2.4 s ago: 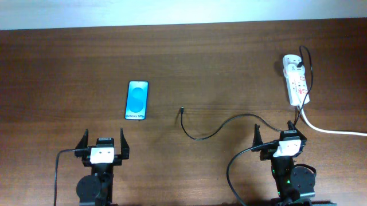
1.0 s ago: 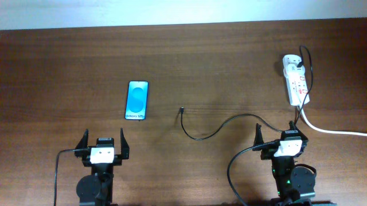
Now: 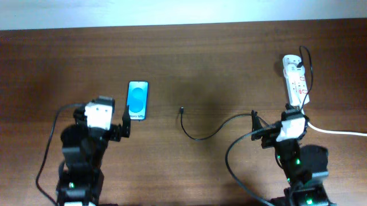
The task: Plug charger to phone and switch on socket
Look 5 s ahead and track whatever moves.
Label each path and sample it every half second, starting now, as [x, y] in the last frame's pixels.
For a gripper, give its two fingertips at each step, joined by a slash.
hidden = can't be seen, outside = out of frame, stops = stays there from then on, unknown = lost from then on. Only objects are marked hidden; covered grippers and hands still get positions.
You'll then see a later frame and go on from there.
blue-screen Galaxy phone: [136, 100] [136, 100] [136, 100] [136, 100] [136, 100] [136, 100] [138, 100] [139, 99] [140, 99] [140, 96] [142, 91]
robot's left gripper: [94, 103]/[126, 108] [105, 87]/[133, 91] [113, 83]/[140, 85] [117, 86]/[144, 84] [122, 100]/[147, 99] [126, 99]/[151, 99] [127, 106]/[151, 105] [130, 100]/[150, 99] [131, 99]/[150, 98] [131, 98]/[150, 95] [137, 93]/[154, 83]
robot's right gripper: [253, 111]/[285, 104] [241, 95]/[270, 87] [235, 99]/[261, 91] [235, 102]/[261, 94] [233, 104]/[258, 98] [232, 104]/[257, 99] [232, 105]/[257, 100] [232, 106]/[257, 101] [232, 106]/[257, 101] [232, 106]/[257, 101] [231, 99]/[256, 99]

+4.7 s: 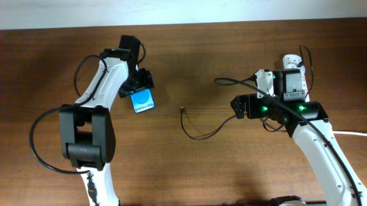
blue-screen Galaxy phone: [140, 94] [144, 89] [150, 89] [160, 92] [167, 94] [173, 96] [177, 97] [191, 86] [194, 69] [183, 52] [181, 57]
robot's left gripper: [131, 95]/[149, 89] [140, 96]/[153, 81] [150, 99]/[159, 81] [162, 104]/[170, 85] [166, 103]/[175, 84] [169, 104]/[178, 86] [173, 105]/[182, 86] [178, 93]/[178, 93] [165, 67]/[169, 58] [167, 63]/[168, 54] [168, 63]/[169, 54]
robot's right gripper: [232, 103]/[257, 99] [231, 98]/[256, 98] [230, 93]/[254, 97] [214, 88]/[236, 93] [186, 92]/[204, 94] [180, 95]/[193, 98] [180, 97]/[186, 99] [187, 97]/[187, 97] [199, 54]/[199, 55] [189, 57]/[189, 57] [186, 61]/[186, 62]

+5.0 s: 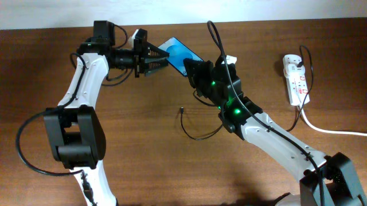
blue-screen Galaxy phone: [181, 57] [182, 51] [174, 53] [165, 55] [156, 57] [146, 66] [143, 68] [144, 68] [150, 69] stops
black charger cable: [252, 115] [252, 115] [252, 115] [252, 115] [252, 115] [252, 115] [252, 115] [253, 114] [254, 111] [243, 111] [243, 111]
robot's left gripper: [168, 63]/[169, 54] [178, 44]/[179, 38] [184, 34]/[184, 33] [164, 35]/[164, 35] [157, 45]/[157, 44] [144, 57]/[144, 56] [143, 57]/[143, 56] [144, 57]/[144, 56] [152, 58]/[152, 57] stops
robot's right gripper: [186, 61]/[186, 62] [185, 57]/[185, 57] [188, 51]/[188, 51] [193, 62]/[204, 69] [195, 102]/[209, 104] [184, 108]/[193, 111] [179, 110]/[184, 113] [182, 108]/[182, 108] [185, 101]/[185, 101] [164, 102]/[164, 102] [166, 103]/[166, 103]

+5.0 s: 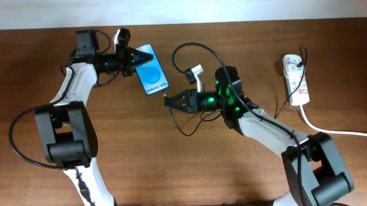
blue-screen Galaxy phone: [150, 69] [154, 70] [156, 71] [157, 71] [157, 71] [158, 71] stops
robot's left gripper: [153, 58]/[153, 57] [157, 58]/[157, 58] [158, 59]/[158, 58] [159, 59]/[159, 59] [159, 59]/[159, 58] stops

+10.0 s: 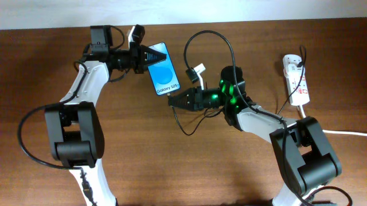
blue-screen Galaxy phone: [162, 69] [163, 69] [164, 69] [164, 68] [164, 68] [163, 70] [159, 85] [156, 89] [155, 91] [155, 91] [158, 92]
robot's left gripper: [166, 57]/[166, 57] [167, 57]/[167, 57] [167, 57]/[167, 57] [169, 57]/[169, 57] [174, 58]/[174, 58] [167, 59]/[167, 58] [161, 76]/[161, 76] [157, 81]/[158, 81] [151, 85]/[160, 81] [146, 84]/[159, 79] [141, 84]/[155, 79]
robot's right gripper: [170, 102]/[170, 102] [171, 102]/[171, 102] [173, 101]/[173, 101] [173, 100]/[173, 100] [174, 91]/[176, 93] [203, 77]/[206, 81] [203, 89]/[223, 92] [202, 91]/[224, 92] stops

